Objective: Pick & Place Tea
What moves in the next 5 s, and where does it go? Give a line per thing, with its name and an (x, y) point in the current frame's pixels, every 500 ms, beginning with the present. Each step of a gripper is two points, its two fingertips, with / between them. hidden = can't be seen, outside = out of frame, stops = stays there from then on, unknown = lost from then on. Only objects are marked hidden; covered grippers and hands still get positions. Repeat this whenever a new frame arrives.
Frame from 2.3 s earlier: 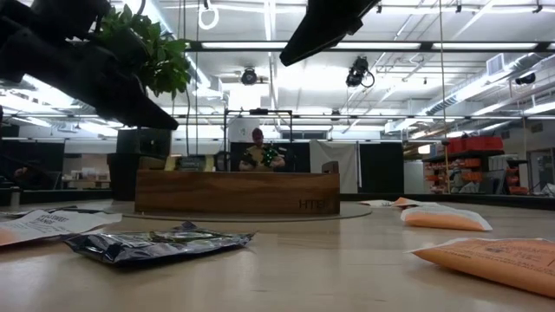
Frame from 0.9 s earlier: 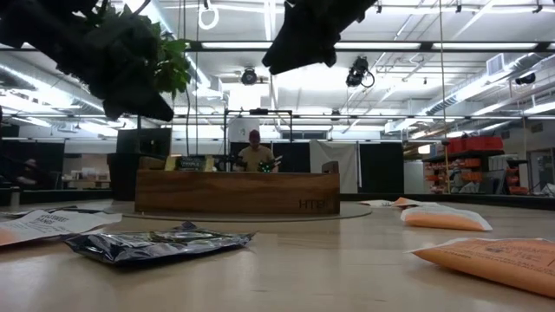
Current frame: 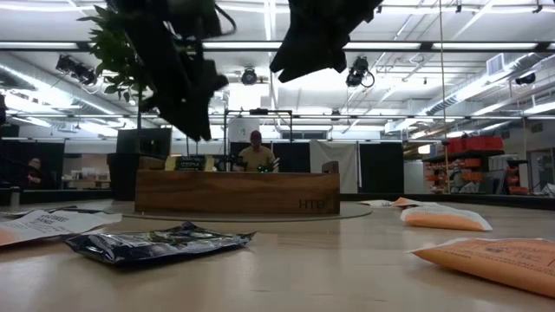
robot's left gripper: (199, 142)/(208, 142) (197, 154)/(220, 153) (190, 163)/(216, 161) (183, 193)/(208, 195) (183, 195)/(207, 198) (182, 201)/(206, 204) (187, 202)/(202, 203) (192, 202)/(195, 202) (195, 202)/(195, 202) (198, 193)/(198, 193) (183, 185)/(184, 186)

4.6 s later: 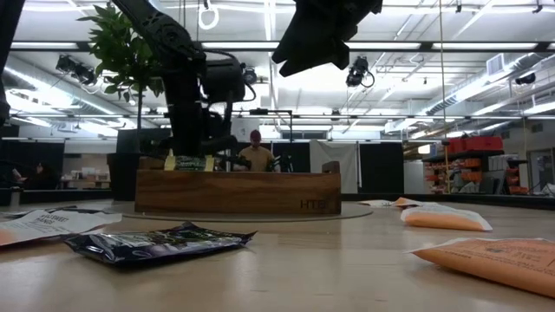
yellow and green tea packet: hidden hidden hidden hidden hidden hidden hidden (207, 153) (226, 74) (227, 39) (232, 26)
robot's left gripper: (200, 188)/(200, 188) (179, 184)/(180, 187) (173, 186)/(190, 188) (185, 193)/(206, 193) (183, 203)/(203, 204) (194, 203)/(198, 203) (201, 194)/(201, 194) (210, 160)/(210, 160) (230, 67)/(230, 67) (230, 34)/(230, 34) (233, 13)/(233, 13)
robot's right gripper: (275, 61)/(282, 73) (276, 59)/(282, 72) (276, 59)/(282, 72) (276, 59)/(282, 72) (276, 59)/(282, 72) (276, 59)/(282, 72) (276, 59)/(283, 72) (278, 63)/(284, 74) (264, 38)/(277, 44) (246, 13)/(265, 27) outside/(261, 15)

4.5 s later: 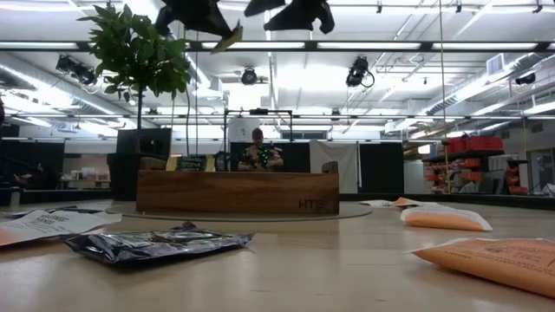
yellow and green tea packet: (227, 39) (232, 26) (237, 14) (239, 8) (239, 8) (241, 11) (254, 14) (265, 15) (263, 16) (259, 15) (259, 15)
robot's left gripper: (230, 34)/(230, 34) (233, 13)/(233, 13) (238, 6)/(238, 6) (241, 2)/(241, 2) (240, 2)/(240, 2) outside outside outside outside (258, 5)/outside outside
robot's right gripper: (246, 13)/(265, 27) outside/(261, 15) outside/(260, 9) outside/(256, 6) (252, 1)/(252, 1) (253, 6)/(253, 6) (273, 11)/(273, 11) outside (282, 5)/(282, 5) (276, 2)/(276, 2) (277, 4)/(277, 4)

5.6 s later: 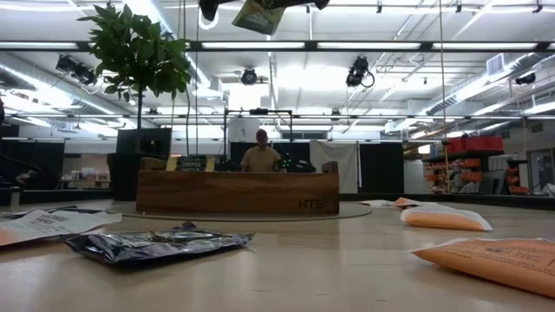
yellow and green tea packet: (259, 13) (242, 47) (220, 71) (197, 96) (186, 116) (193, 129) (190, 135) (188, 140) (186, 146) stops
robot's left gripper: outside (245, 22)/(245, 22) (212, 40)/(212, 40) (184, 83)/(184, 83) (179, 91)/(179, 91) (190, 107)/(190, 107) (183, 117)/(183, 117) stops
robot's right gripper: (277, 3)/(277, 4) (309, 12)/(308, 21) (314, 14)/(314, 22) (303, 5)/(303, 14) outside/(296, 6) stops

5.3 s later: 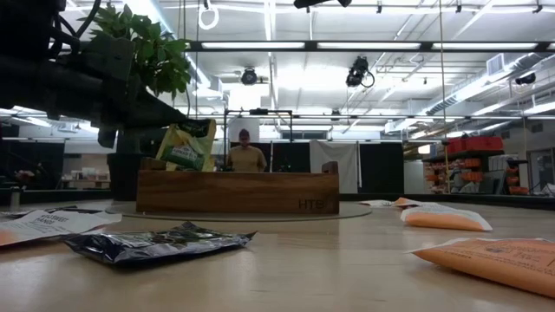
yellow and green tea packet: (186, 146) (185, 162) (185, 175) stops
orange and white tea packet: (445, 218) (445, 218) (445, 218) (445, 218) (445, 218) (445, 218) (445, 218) (444, 217) (442, 214) (429, 196) (408, 168)
robot's left gripper: (184, 119)/(184, 118) (183, 120)/(185, 117) (184, 113)/(187, 107) (213, 79)/(215, 72) (215, 91)/(216, 88) (214, 95)/(215, 91) stops
robot's right gripper: outside/(296, 6) outside/(296, 6) outside/(298, 7) (369, 52)/(369, 54) (436, 140)/(433, 141) (456, 153)/(450, 159) (458, 185)/(449, 191) (454, 215)/(450, 215) (455, 224)/(450, 220) (449, 216)/(449, 216) (407, 157)/(407, 157)

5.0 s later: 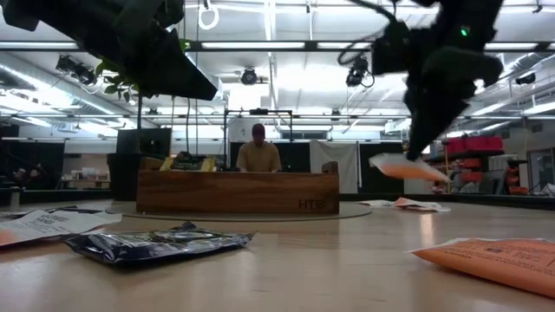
orange and white tea packet: (408, 168) (337, 100) (288, 89) (248, 120) (244, 152) (244, 165) (244, 170) (244, 174) stops
robot's left gripper: (213, 96)/(215, 93) (229, 67)/(232, 60) (233, 71)/(236, 62) (226, 35)/(228, 25) (221, 44)/(223, 34) (221, 44)/(223, 35) (218, 52)/(220, 44) (193, 38)/(191, 27) (126, 145)/(103, 124) (93, 227)/(36, 217) (87, 230)/(53, 227)
robot's right gripper: (407, 157)/(407, 157) (333, 79)/(333, 79) (301, 82)/(301, 82) (263, 108)/(263, 108) (259, 136)/(259, 136) (257, 141)/(258, 139) (265, 133)/(269, 119) (327, 67)/(332, 60) (343, 45)/(348, 41) (344, 35)/(350, 34) (343, 35)/(350, 33)

